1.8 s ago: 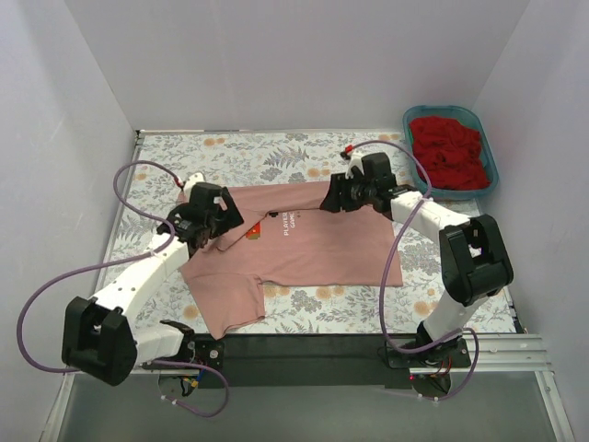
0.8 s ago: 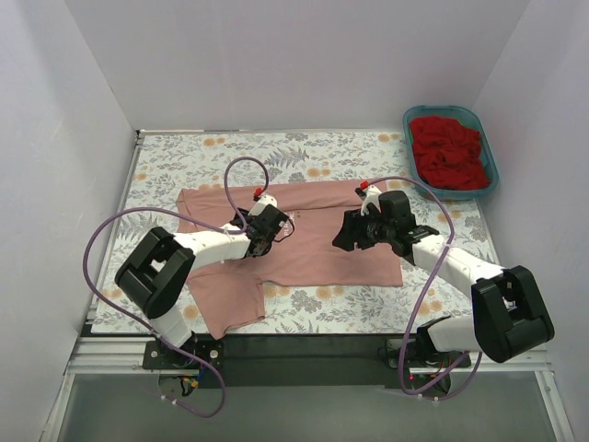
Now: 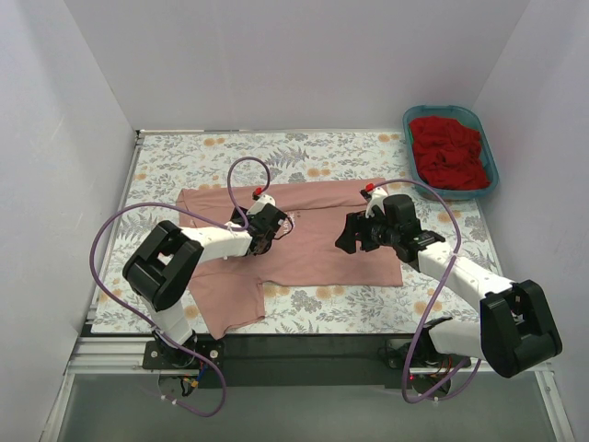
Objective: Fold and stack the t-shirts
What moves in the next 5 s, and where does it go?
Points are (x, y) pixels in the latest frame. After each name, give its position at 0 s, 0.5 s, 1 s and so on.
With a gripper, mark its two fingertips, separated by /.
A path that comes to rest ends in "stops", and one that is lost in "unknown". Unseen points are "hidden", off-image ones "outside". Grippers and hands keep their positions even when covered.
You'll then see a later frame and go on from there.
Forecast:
robot's left gripper: (226, 232)/(242, 237) (211, 206)/(228, 210) (206, 200)/(231, 198) (205, 237)/(218, 226) (214, 236)/(220, 226) (212, 237)/(217, 227) (213, 232)/(215, 228) (208, 222)/(209, 220) stops
robot's right gripper: (336, 242)/(354, 237) (337, 244)/(356, 238) (330, 251)/(345, 244) (285, 232)/(293, 225) (274, 230)/(281, 224) (273, 230)/(280, 224) (271, 233)/(278, 227) (251, 224)/(256, 218) (228, 227)/(235, 219) (225, 222)/(232, 215) (223, 222)/(230, 215)

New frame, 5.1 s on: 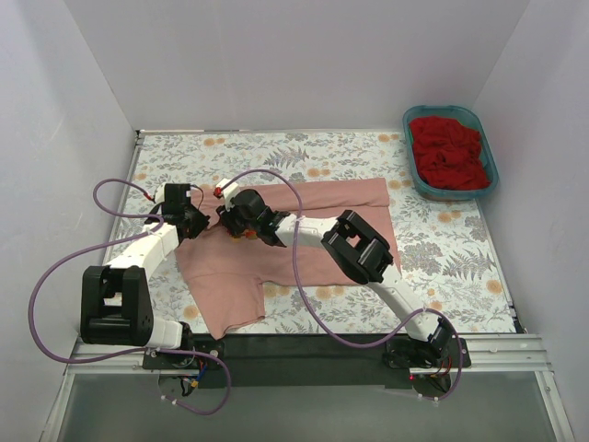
robot's left gripper: (205, 225)/(206, 223) (204, 225)/(206, 223) (204, 229)/(205, 227) (205, 242)/(206, 240) (205, 255)/(206, 253) (200, 268)/(209, 255) (192, 217)/(199, 208) (182, 206)/(186, 199) (167, 212)/(177, 194) (211, 217)/(235, 206) (214, 226)/(239, 218)
robot's right gripper: (223, 222)/(230, 215) (227, 216)/(227, 216) (238, 215)/(238, 215) (246, 232)/(246, 232) (250, 243)/(250, 243) (252, 252)/(259, 238) (334, 186)/(348, 183) (362, 192)/(373, 194) (370, 188)/(384, 191) (382, 201)/(392, 207) (379, 201)/(385, 206)

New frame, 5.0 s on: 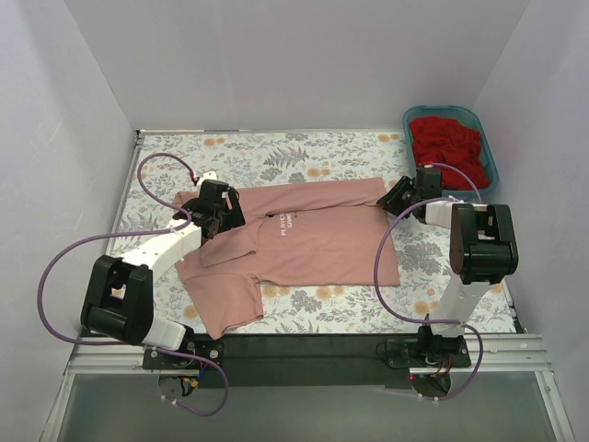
robot's left gripper: (214, 226)/(239, 218) (215, 225)/(239, 217) (215, 225)/(239, 217) (215, 225)/(240, 217) (215, 225)/(240, 217) (215, 227)/(239, 219) (213, 233)/(237, 226) (208, 241)/(230, 233) (191, 219)/(209, 204) (194, 204)/(200, 198) (186, 204)/(194, 192)
robot's right gripper: (379, 201)/(385, 206) (381, 200)/(387, 206) (386, 199)/(391, 204) (385, 200)/(389, 203) (389, 202)/(389, 202) (393, 195)/(393, 195) (393, 192)/(393, 192) (395, 197)/(395, 197) (382, 186)/(390, 188) (368, 188)/(375, 191) (369, 171)/(379, 175)

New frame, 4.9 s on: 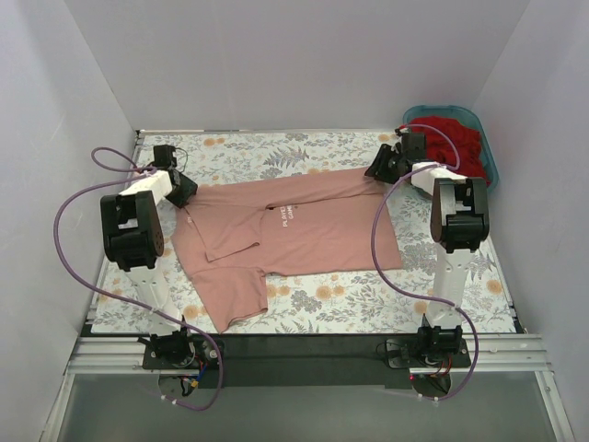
pink t-shirt: (277, 236) (277, 236) (277, 236) (277, 236) (277, 236) (277, 236) (277, 236) (277, 235) (275, 230) (274, 225) (273, 219)
robot's left gripper: (187, 203)/(193, 194) (161, 214)/(179, 191) (175, 275)/(185, 259) (182, 284)/(191, 272) (186, 279)/(187, 277) (186, 276)/(188, 274) (187, 275)/(188, 273) (187, 275)/(188, 273) (185, 263)/(187, 261) (179, 248)/(181, 246) (180, 236)/(182, 234)
robot's right gripper: (367, 173)/(376, 177) (367, 177)/(385, 180) (360, 240)/(380, 239) (364, 247)/(385, 246) (378, 258)/(401, 261) (388, 265)/(405, 269) (390, 263)/(404, 267) (395, 262)/(398, 263) (399, 254)/(399, 254) (397, 229)/(397, 229) (393, 210)/(393, 210)

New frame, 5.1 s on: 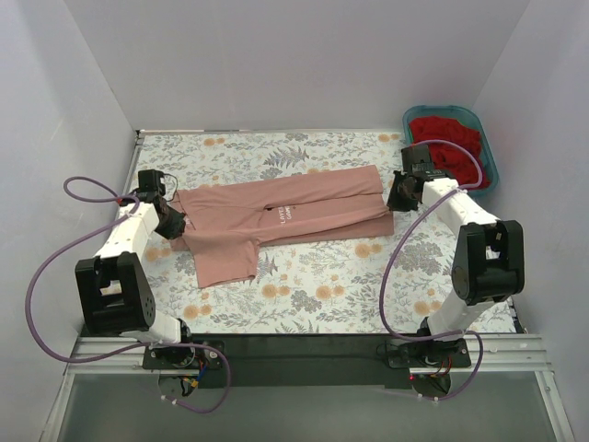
robot's left gripper: (180, 234)/(182, 232) (183, 231)/(184, 229) (183, 228)/(184, 226) (182, 232)/(184, 230) (176, 232)/(177, 230) (173, 238)/(177, 232) (165, 240)/(183, 215) (199, 279)/(216, 261) (208, 279)/(216, 270) (212, 275)/(214, 273) (210, 230)/(211, 228)
robot's right gripper: (392, 208)/(392, 208) (391, 206)/(391, 206) (390, 207)/(390, 207) (388, 200)/(388, 200) (386, 198)/(386, 198) (380, 198)/(383, 199) (355, 189)/(372, 191) (279, 244)/(292, 242) (250, 259)/(263, 258) (250, 260)/(251, 260) (253, 233)/(253, 233)

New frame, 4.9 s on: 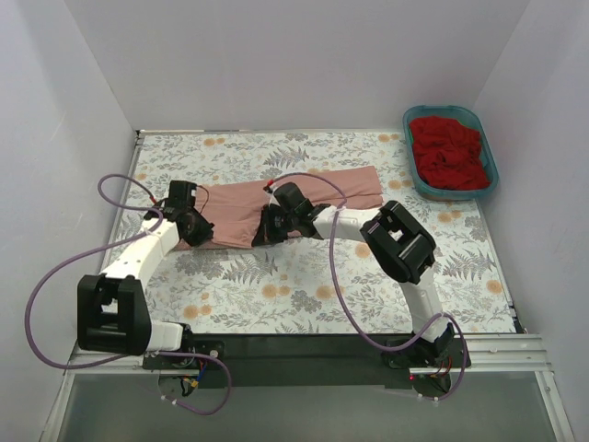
robot's left gripper: (209, 238)/(211, 237) (208, 192)/(210, 191) (204, 190)/(205, 189) (209, 191)/(210, 189) (207, 195)/(208, 194) (205, 211)/(206, 209) (192, 212)/(205, 198) (247, 224)/(254, 220) (260, 238)/(265, 235) (259, 241)/(264, 238) (239, 239)/(249, 231)
robot's right gripper: (254, 243)/(254, 243) (247, 193)/(247, 193) (247, 193)/(247, 193) (251, 197)/(251, 197) (251, 196)/(251, 196) (249, 209)/(251, 209) (265, 205)/(270, 203) (283, 220)/(283, 220) (285, 222)/(285, 222) (291, 198)/(292, 198) (332, 191)/(343, 188)

